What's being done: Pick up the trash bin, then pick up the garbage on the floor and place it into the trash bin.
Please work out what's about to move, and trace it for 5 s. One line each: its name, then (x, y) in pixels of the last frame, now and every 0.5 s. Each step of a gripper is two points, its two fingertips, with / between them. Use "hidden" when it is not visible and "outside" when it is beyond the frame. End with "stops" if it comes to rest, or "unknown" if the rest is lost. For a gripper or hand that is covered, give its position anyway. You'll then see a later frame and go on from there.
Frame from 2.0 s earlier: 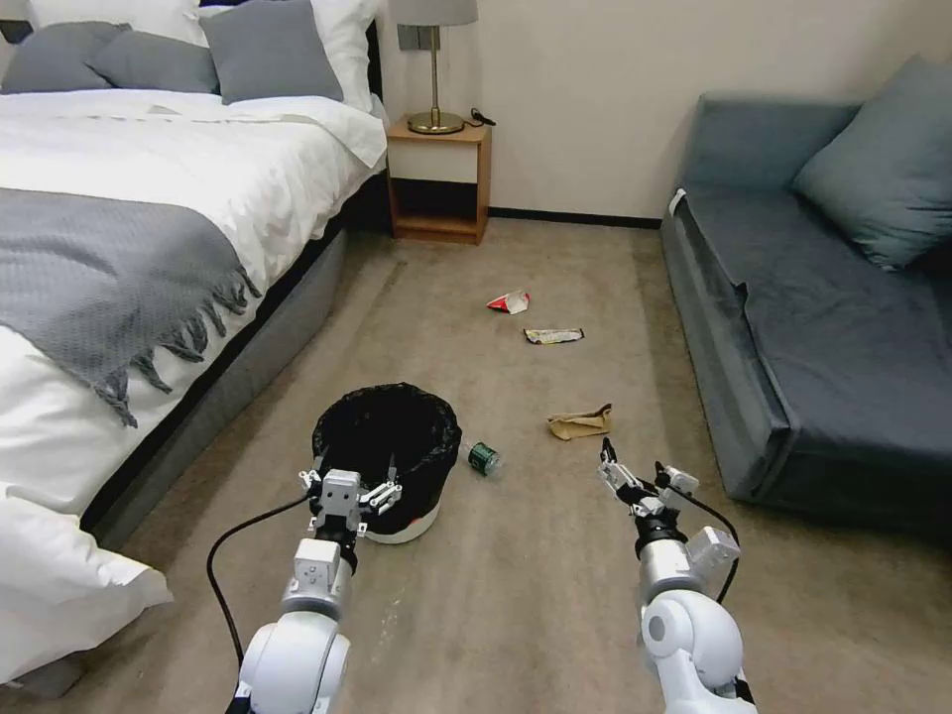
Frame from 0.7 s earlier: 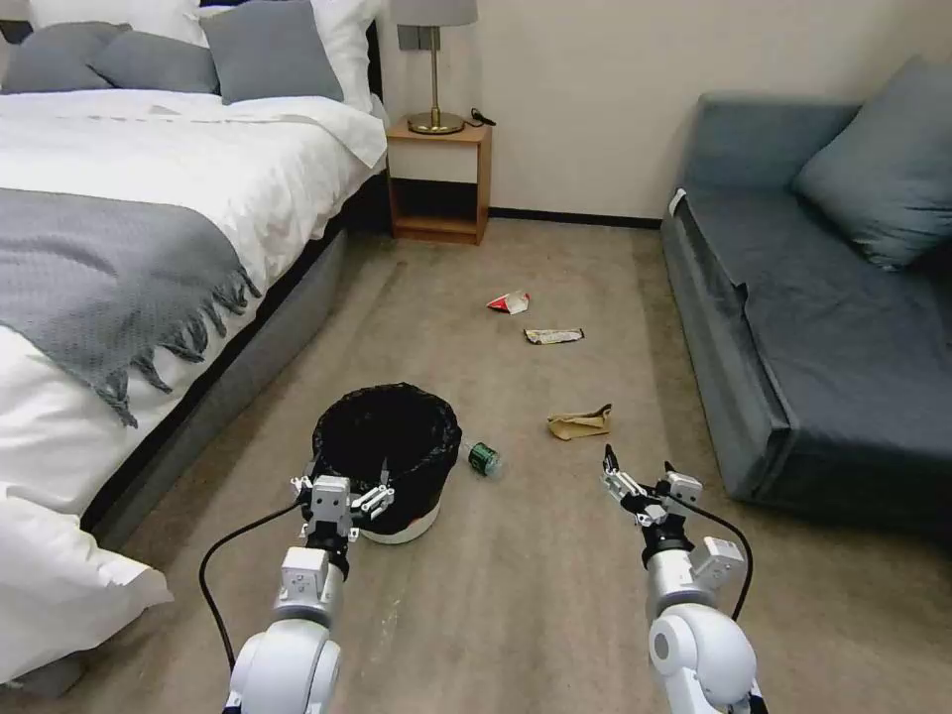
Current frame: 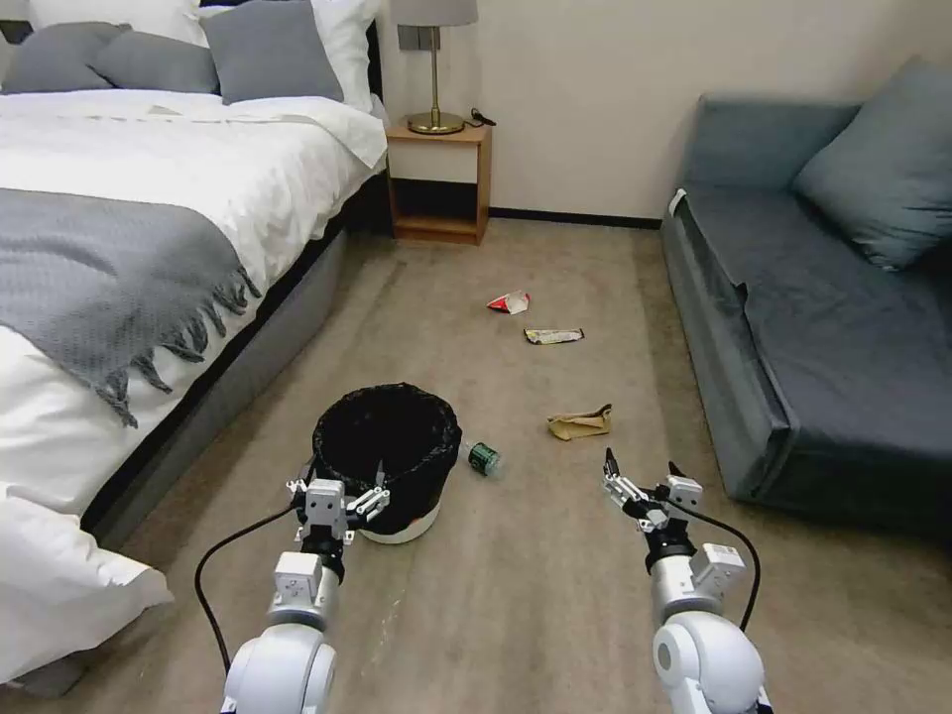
robot's left gripper: (317, 461)/(384, 467) (313, 464)/(380, 469) (305, 464)/(373, 466) (273, 467)/(346, 454) (260, 476)/(330, 460) (261, 472)/(324, 453) (261, 446)/(319, 429) (281, 456)/(335, 439) (294, 463)/(339, 448) (316, 460)/(333, 454) (318, 460)/(322, 459)
robot's right gripper: (669, 467)/(610, 453) (672, 467)/(610, 457) (676, 468)/(612, 460) (712, 514)/(644, 495) (713, 517)/(647, 499) (731, 498)/(665, 480) (747, 489)/(679, 470) (760, 492)/(691, 472) (766, 493)/(695, 471) (764, 489)/(694, 468) (752, 490)/(683, 468)

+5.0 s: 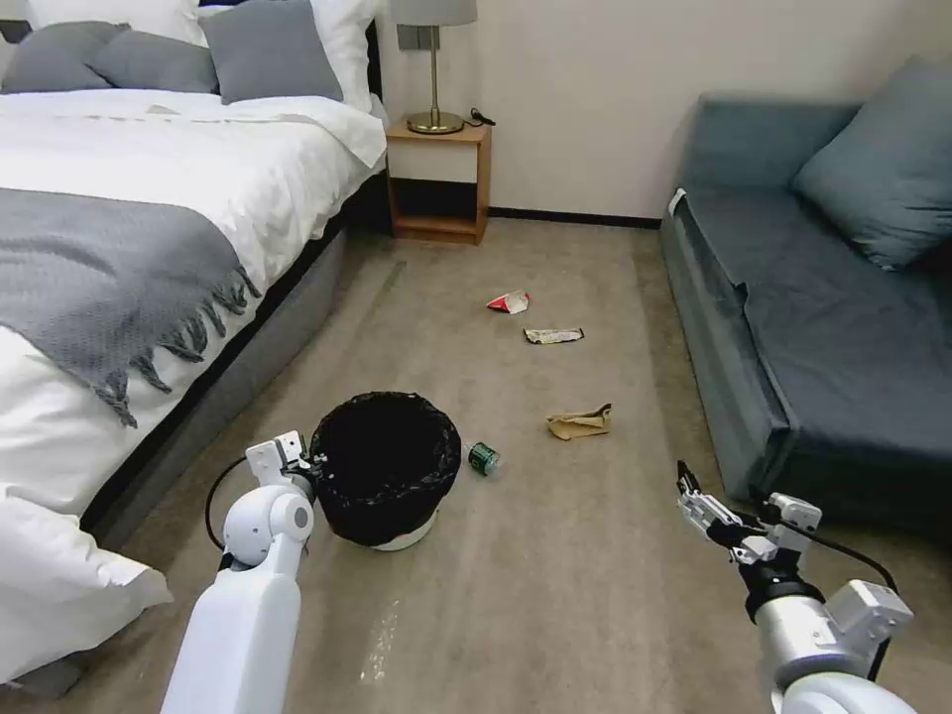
white trash bin with black liner: (385, 470) (355, 488) (318, 501) (313, 494) (318, 494) (322, 494) stops
plastic bottle with green label: (476, 455) (476, 455) (476, 455) (476, 457) (476, 463) (476, 468) (476, 480) (476, 495) (476, 511) (476, 534) (476, 560)
crumpled brown paper bag: (580, 424) (580, 424) (580, 424) (581, 426) (582, 431) (583, 435) (585, 446) (588, 460) (591, 473) (594, 492) (598, 515)
robot's left gripper: (318, 460)/(322, 459) (301, 457)/(305, 456) (235, 477)/(239, 476) (236, 467)/(241, 466) (238, 465)/(243, 465) (250, 470)/(254, 469) (255, 470)/(259, 469) (256, 473)/(261, 472) (251, 473)/(255, 472) (257, 474)/(261, 473) (259, 473)/(263, 472)
robot's right gripper: (752, 490)/(683, 468) (747, 491)/(680, 468) (735, 495)/(673, 470) (734, 495)/(673, 471) (728, 494)/(667, 471) (723, 496)/(663, 474) (727, 498)/(666, 475) (726, 501)/(665, 478) stops

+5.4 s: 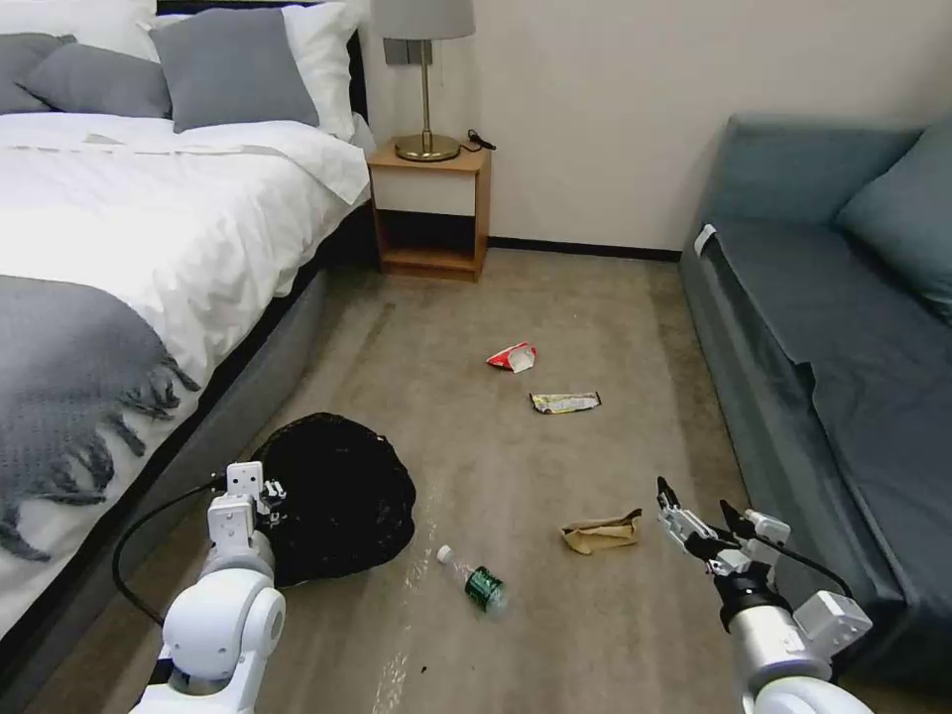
white trash bin with black liner: (329, 498) (330, 498) (332, 497) (335, 492) (338, 487) (347, 480) (353, 479) stops
plastic bottle with green label: (476, 582) (477, 613) (478, 639) (478, 641) (479, 643) (479, 644) (479, 644) (479, 644) (482, 632) (495, 601) (479, 535)
crumpled brown paper bag: (601, 533) (608, 560) (613, 582) stops
robot's left gripper: (261, 473)/(265, 472) (262, 473)/(266, 472) (263, 474)/(268, 474) (263, 471)/(267, 470) (269, 460)/(273, 460) (278, 454)/(282, 454) (284, 449)/(288, 449) (285, 450)/(289, 450) (287, 450)/(291, 450) (290, 448)/(294, 448) (291, 442)/(295, 442)
robot's right gripper: (723, 506)/(662, 484) (723, 508)/(662, 486) (716, 507)/(656, 486) (693, 507)/(632, 498) (610, 513)/(559, 537) (525, 589)/(486, 632) (512, 611)/(476, 656) (503, 622)/(468, 665) (502, 625)/(481, 651) (504, 607)/(497, 615) (480, 533)/(472, 539)

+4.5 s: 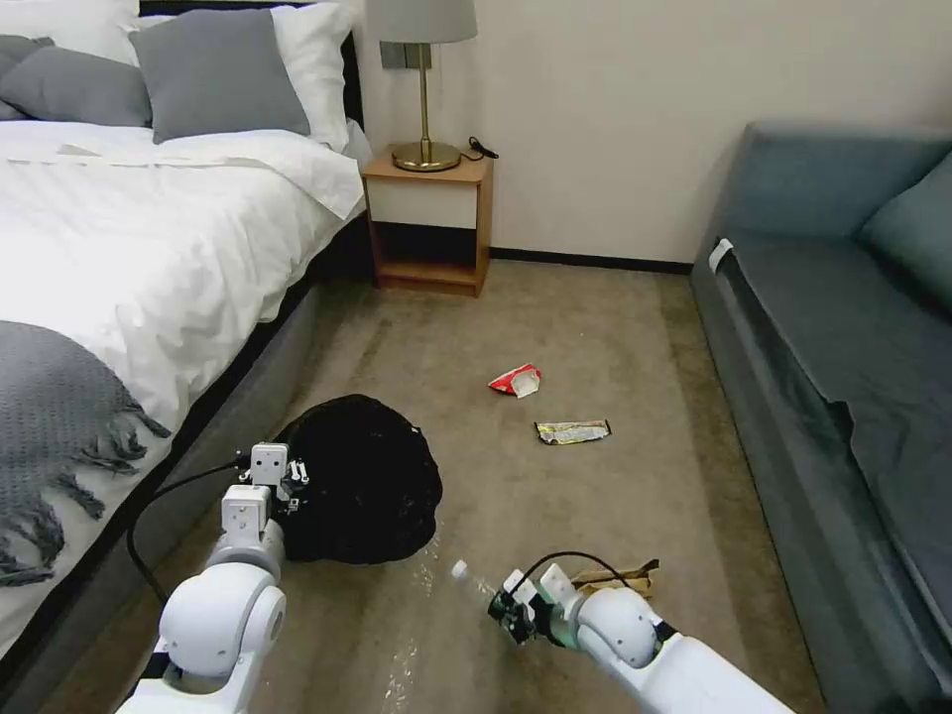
white trash bin with black liner: (359, 479) (357, 475) (367, 473) (377, 478) (381, 480) (376, 482) (381, 487) (388, 491) stops
plastic bottle with green label: (495, 601) (479, 535) (421, 421) (394, 453) (402, 470) (369, 519) (373, 522) (379, 524) (387, 529) stops
robot's left gripper: (290, 448)/(294, 448) (291, 442)/(295, 442) (304, 438)/(308, 438) (316, 441)/(320, 441) (320, 445)/(324, 445) (315, 445)/(319, 446) (318, 448)/(322, 449) (330, 452)/(334, 452) (338, 455)/(342, 456) stops
robot's right gripper: (504, 607)/(497, 615) (480, 533)/(472, 539) (422, 434)/(412, 438) (401, 474)/(391, 478) (421, 478)/(389, 490) (474, 463)/(425, 481) (622, 502)/(578, 527) (641, 532)/(602, 566) (641, 555)/(607, 594) (642, 557)/(614, 587) (619, 579)/(612, 588)

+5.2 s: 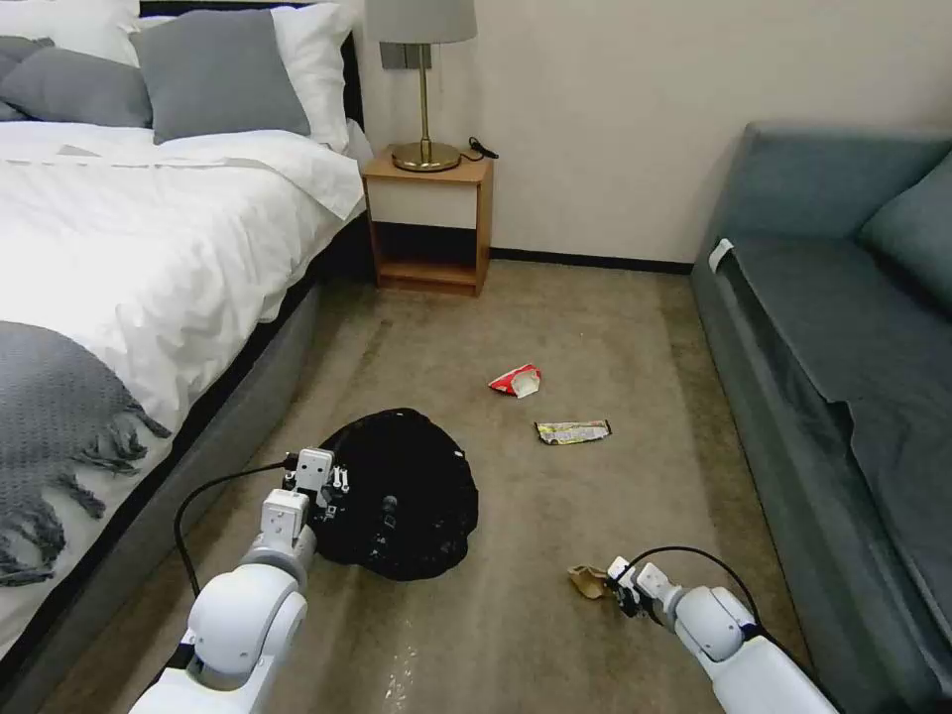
crumpled brown paper bag: (610, 586) (596, 544) (557, 471) (490, 416) (426, 439) (407, 469) (400, 483) (390, 495) (385, 501) stops
robot's right gripper: (616, 583)/(616, 583) (603, 554)/(603, 554) (580, 476)/(580, 477) (489, 419)/(488, 419) (425, 437)/(424, 437) (423, 481)/(422, 481) (429, 477)/(401, 490) (493, 425)/(442, 434) (567, 438)/(518, 432) (615, 463)/(568, 453) (624, 466)/(577, 455)

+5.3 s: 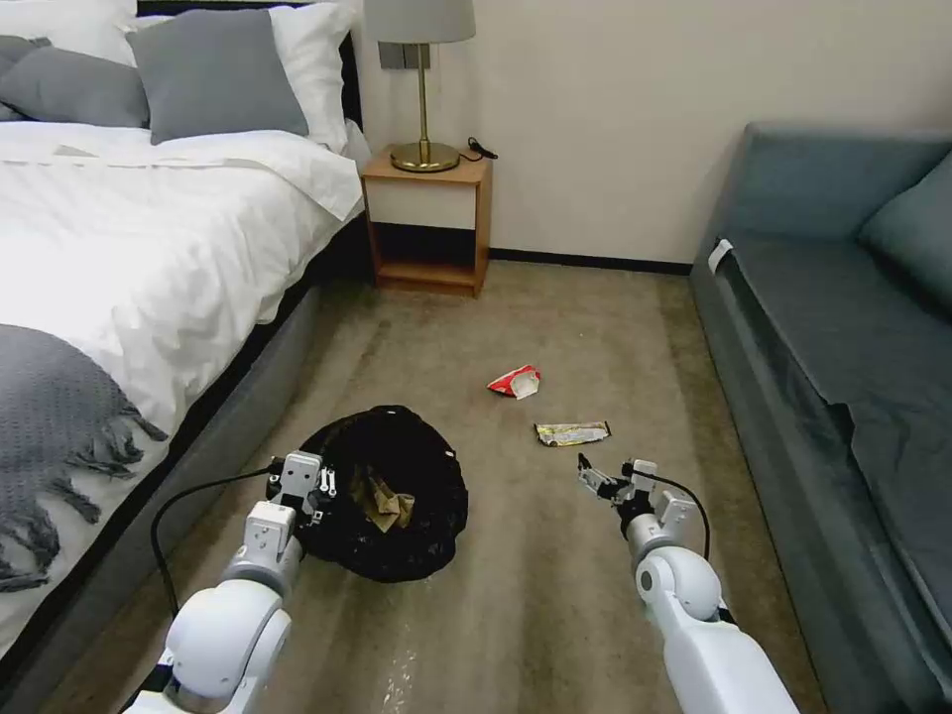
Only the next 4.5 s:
robot's right gripper: (629, 468)/(581, 457) (630, 473)/(583, 462) (632, 474)/(585, 463) (635, 478)/(588, 466) (637, 481)/(590, 469) (638, 485)/(591, 473) (638, 484)/(590, 472) (639, 474)/(591, 466) (633, 477)/(586, 494) (632, 515)/(592, 547)

